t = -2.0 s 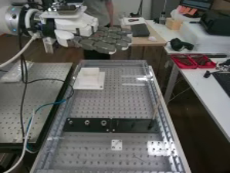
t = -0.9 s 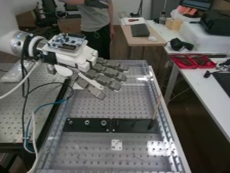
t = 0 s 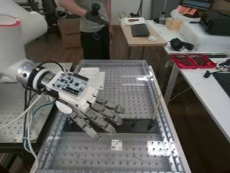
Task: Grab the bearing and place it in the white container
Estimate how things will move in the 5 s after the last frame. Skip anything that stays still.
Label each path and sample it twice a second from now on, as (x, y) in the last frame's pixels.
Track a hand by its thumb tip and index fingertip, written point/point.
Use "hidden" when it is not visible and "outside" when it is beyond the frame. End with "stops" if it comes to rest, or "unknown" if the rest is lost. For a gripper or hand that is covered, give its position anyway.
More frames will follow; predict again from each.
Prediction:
five-fingered robot hand: (101, 104)/(124, 111) (98, 117)/(115, 123) (100, 119)/(112, 119) (101, 120)/(111, 119) (101, 120)/(111, 118) (101, 121)/(111, 118) (102, 122)/(110, 120) (102, 123)/(110, 121) (102, 123)/(109, 121) stops
human hand, black glove on the left: (102, 20)/(109, 24) (101, 25)/(107, 28) (103, 27)/(109, 31) (103, 28)/(109, 31) (104, 29)/(109, 32) (104, 30)/(109, 33) (104, 31)/(109, 34) stops

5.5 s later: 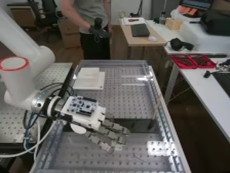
five-fingered robot hand: (102, 123)/(109, 122) (103, 120)/(110, 119) (109, 89)/(115, 87) (109, 70)/(115, 69) (104, 59)/(110, 58) (96, 59)/(102, 58) (89, 65)/(96, 65) (88, 68)/(96, 68) (87, 72)/(97, 70) (89, 63)/(101, 62) (96, 38)/(111, 36)
human hand, black glove on the left: (105, 33)/(110, 36) (105, 29)/(109, 31) (107, 16)/(112, 17) (105, 11)/(110, 12) (101, 8)/(106, 10) (98, 9)/(102, 12) (96, 13)/(101, 15) (95, 15)/(101, 17) (95, 16)/(100, 19) outside outside
human hand, bare on the right: (110, 35)/(111, 38) (110, 35)/(111, 38) (110, 35)/(111, 39) (110, 36)/(111, 40) (110, 36)/(112, 40) (110, 35)/(112, 39) (111, 35)/(112, 38) (111, 34)/(112, 38) (111, 34)/(112, 37) (122, 29)/(124, 31) (130, 30)/(136, 29)

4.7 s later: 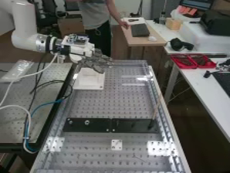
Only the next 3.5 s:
five-fingered robot hand: (90, 60)/(102, 58) (100, 24)/(117, 22) (110, 13)/(130, 12) (117, 13)/(136, 13) (119, 12)/(139, 12) (119, 11)/(140, 11) (120, 10)/(141, 10) (121, 9)/(142, 9)
human hand, bare on the right: (126, 28)/(129, 28) (133, 31)/(141, 30) (132, 31)/(141, 29) (132, 31)/(140, 28) (132, 30)/(141, 28) outside outside outside

